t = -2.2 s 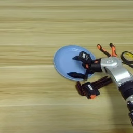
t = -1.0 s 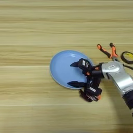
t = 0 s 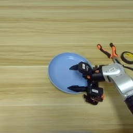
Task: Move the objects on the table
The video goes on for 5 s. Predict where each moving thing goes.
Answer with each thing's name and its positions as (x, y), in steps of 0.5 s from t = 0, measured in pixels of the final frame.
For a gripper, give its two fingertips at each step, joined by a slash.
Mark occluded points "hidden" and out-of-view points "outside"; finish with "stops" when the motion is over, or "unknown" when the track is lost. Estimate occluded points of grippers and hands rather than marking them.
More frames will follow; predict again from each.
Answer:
blue plate: (71, 73) (69, 75) (69, 76) (69, 77) (69, 77) (69, 77) (68, 77) (68, 80) (68, 90) (69, 96) (69, 96)
robot gripper: (69, 69)/(67, 88) (69, 71)/(68, 91) (68, 72)/(67, 92) (68, 73)/(68, 94) (67, 73)/(68, 94) (67, 73)/(68, 94) (69, 74)/(70, 95) (70, 75)/(72, 97) (71, 75)/(74, 97) (73, 68)/(76, 91) (79, 47)/(75, 65)

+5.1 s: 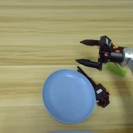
orange and black pliers: (111, 54) (111, 54) (111, 54) (111, 54) (111, 54) (111, 54) (109, 54) (107, 54) (106, 53) (105, 53) (97, 49)
robot gripper: (80, 42)/(75, 60) (93, 36)/(85, 50) (109, 36)/(98, 48) (118, 43)/(105, 52) (117, 49)/(103, 56) (115, 48)/(101, 55) (112, 49)/(99, 55) (110, 50)/(98, 54) (106, 51)/(99, 54) (106, 51)/(100, 54) (97, 47)/(92, 51)

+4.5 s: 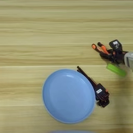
orange and black pliers: (105, 53) (97, 49) (91, 48) (86, 53) (83, 57) stops
robot gripper: (106, 51)/(100, 54) (97, 47)/(92, 51) (90, 46)/(86, 51) (86, 51)/(82, 56) (83, 54)/(79, 59) (83, 54)/(79, 60) (84, 50)/(77, 59) (85, 45)/(76, 58) (88, 43)/(80, 57) (92, 48)/(86, 63) (97, 60)/(92, 76)

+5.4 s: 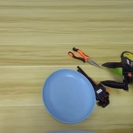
blue plate: (69, 96) (69, 96) (67, 97) (64, 98) stops
hex key set in black holder: (96, 88) (96, 88) (94, 87) (89, 80) (85, 69) (85, 58) (86, 56) stops
orange and black pliers: (82, 57) (82, 57) (82, 57) (82, 57) (82, 55) (87, 51) (89, 50) stops
robot gripper: (102, 65)/(100, 82) (99, 76)/(102, 97) (95, 77)/(98, 100) (93, 70)/(94, 90) (92, 62)/(89, 78) (94, 52)/(86, 66) (95, 51)/(87, 64) (93, 49)/(85, 63) (96, 44)/(85, 56) (98, 39)/(86, 48) (101, 38)/(87, 45)

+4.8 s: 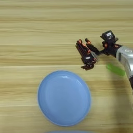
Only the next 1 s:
robot gripper: (100, 36)/(86, 44) (102, 41)/(88, 47) (102, 44)/(88, 49)

